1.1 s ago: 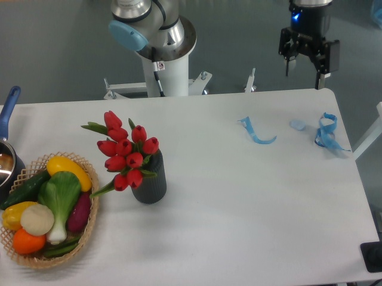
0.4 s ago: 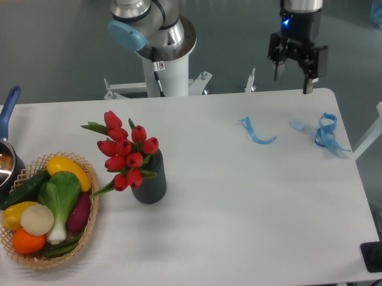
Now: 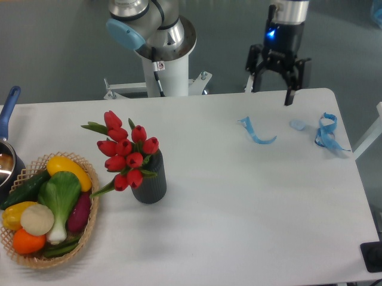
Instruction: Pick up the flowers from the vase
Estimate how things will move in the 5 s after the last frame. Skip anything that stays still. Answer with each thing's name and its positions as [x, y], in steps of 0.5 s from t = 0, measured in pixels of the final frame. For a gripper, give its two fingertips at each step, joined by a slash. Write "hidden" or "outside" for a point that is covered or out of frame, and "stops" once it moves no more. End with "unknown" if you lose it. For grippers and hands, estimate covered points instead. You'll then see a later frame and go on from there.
red tulip bouquet: [127, 155] [127, 155] [127, 155] [127, 155] [127, 155] [127, 155] [125, 155] [122, 154] [123, 152] [134, 133] [156, 107]
gripper: [285, 105]/[255, 93] [233, 131]/[204, 114] [192, 139]/[164, 117] [171, 143]/[145, 119] [160, 153]/[136, 128] [151, 164]/[129, 138] [141, 170]/[121, 143] [135, 169]/[125, 155] [136, 166]/[128, 156] [128, 150]/[118, 139] [137, 128]/[124, 117]

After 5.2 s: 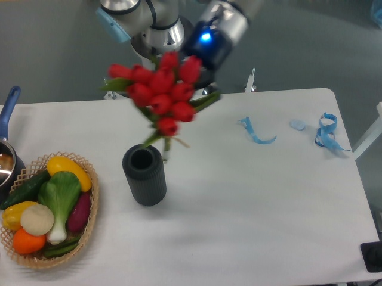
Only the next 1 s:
red tulip bouquet: [163, 98] [264, 108] [284, 117]
gripper: [170, 125]/[154, 114] [261, 133]/[243, 125] [280, 144]/[262, 136]

